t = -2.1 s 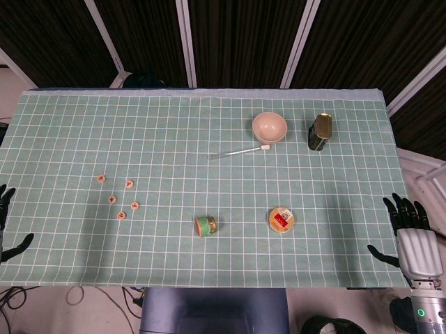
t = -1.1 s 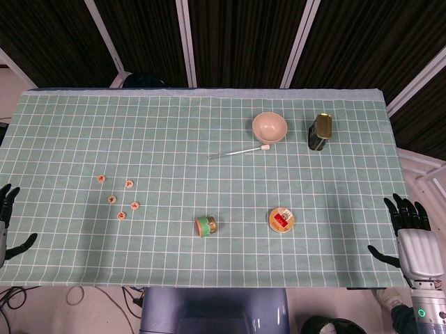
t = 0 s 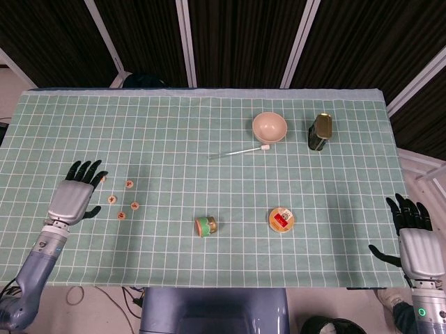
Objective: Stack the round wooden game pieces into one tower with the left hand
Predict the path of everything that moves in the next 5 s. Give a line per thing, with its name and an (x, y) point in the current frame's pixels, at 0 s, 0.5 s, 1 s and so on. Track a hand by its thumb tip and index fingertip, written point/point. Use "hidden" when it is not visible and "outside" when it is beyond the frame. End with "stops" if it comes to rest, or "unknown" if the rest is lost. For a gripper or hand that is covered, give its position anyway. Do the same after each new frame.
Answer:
round wooden game piece: (135, 205) (135, 205) (135, 205) (135, 205) (134, 206) (133, 206) (130, 208) (126, 210) (123, 214) stops
left robot hand: (100, 207)/(107, 172) (118, 207)/(126, 180) (128, 213)/(135, 192) (132, 212)/(139, 197) (134, 211)/(139, 200) (133, 211)/(137, 201) (130, 212)/(134, 203) (126, 214)/(129, 205) (123, 219)/(127, 210) stops

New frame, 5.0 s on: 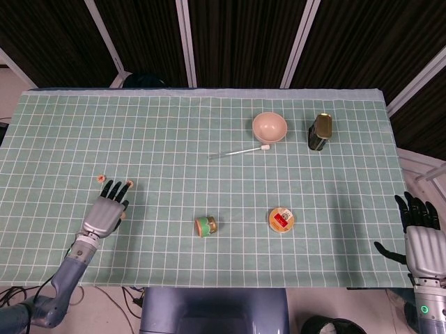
left robot hand: (121, 219)/(125, 209) (121, 219)/(126, 209) (120, 219)/(126, 208) (116, 216)/(123, 200) (111, 209)/(118, 187) (108, 205)/(114, 186) (108, 206)/(112, 191) (109, 205)/(113, 193) stops
human hand: outside outside outside outside outside outside outside outside (432, 159)/(422, 157) (429, 142)/(418, 137) (416, 145)/(406, 145)

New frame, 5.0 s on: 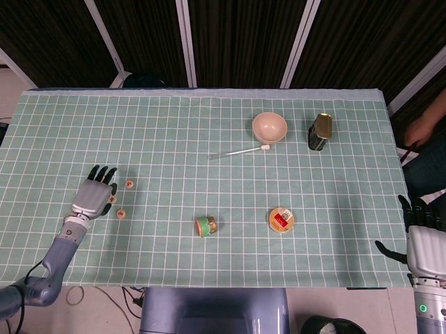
round wooden game piece: (112, 199) (116, 208) (117, 212) stops
left robot hand: (110, 204)/(114, 194) (115, 213)/(118, 203) (115, 216)/(119, 207) (117, 218)/(121, 208) (117, 218)/(122, 208) (118, 217)/(122, 207) (116, 217)/(121, 206) (115, 212)/(122, 198) (114, 197)/(120, 177) (119, 191)/(123, 172) (125, 190)/(128, 174)
human hand: (416, 145)/(406, 145) (404, 148)/(397, 142) (421, 159)/(413, 154) (426, 167)/(416, 164) (426, 164)/(417, 162) (430, 168)/(422, 166) (441, 169)/(433, 167) (440, 170)/(432, 168) (438, 170)/(430, 168) (426, 163)/(419, 160) (412, 157)/(405, 153)

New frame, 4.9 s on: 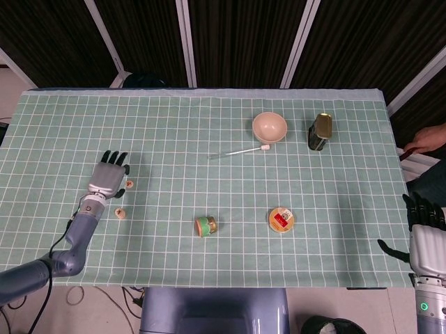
round wooden game piece: (130, 184) (130, 184) (129, 186) (129, 186) (125, 190) (115, 201) (113, 209) (117, 211) stops
left robot hand: (124, 190)/(128, 173) (128, 190)/(132, 178) (128, 191)/(131, 181) (128, 191)/(131, 182) (125, 194)/(128, 185) (115, 207)/(119, 197) (112, 214)/(117, 205) (115, 216)/(120, 207) (116, 216)/(122, 205) (110, 211)/(117, 197) (91, 194)/(96, 175)
human hand: (411, 153)/(404, 150) (418, 179)/(408, 177) (422, 182)/(423, 172) (427, 180)/(430, 170) (413, 182)/(418, 174) (407, 177)/(416, 169) (425, 175)/(429, 165) (431, 169)/(437, 160) (413, 170)/(423, 163) (408, 166)/(418, 159) (428, 172)/(434, 162)

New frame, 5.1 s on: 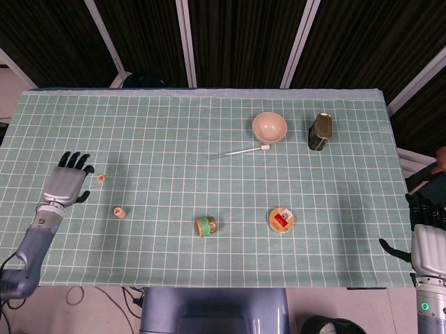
round wooden game piece: (101, 178) (101, 178) (101, 178) (101, 178) (101, 178) (101, 179) (101, 181) (102, 180) (104, 184) (110, 200) (113, 211)
left robot hand: (88, 191)/(93, 172) (93, 184)/(96, 165) (98, 184)/(100, 168) (99, 185)/(101, 172) (100, 186)/(102, 174) (101, 185)/(104, 176) (101, 185)/(103, 176) (102, 185)/(104, 175) (105, 190)/(107, 180) (109, 206)/(113, 196) (112, 217)/(117, 207)
human hand: (431, 173)/(436, 163) (419, 170)/(424, 161) (416, 169)/(423, 160) (422, 168)/(428, 159) (434, 170)/(436, 159) stops

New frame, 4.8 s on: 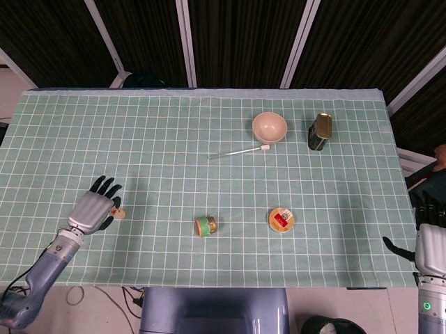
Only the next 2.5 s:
left robot hand: (112, 217)/(117, 207) (111, 216)/(116, 206) (115, 215)/(120, 206) (116, 215)/(121, 205) (110, 212)/(118, 193) (89, 203)/(94, 166)
human hand: (433, 170)/(436, 159) (434, 170)/(436, 159) (435, 170)/(437, 159) (436, 171)/(438, 160) (438, 174)/(440, 163) (440, 182)/(443, 170)

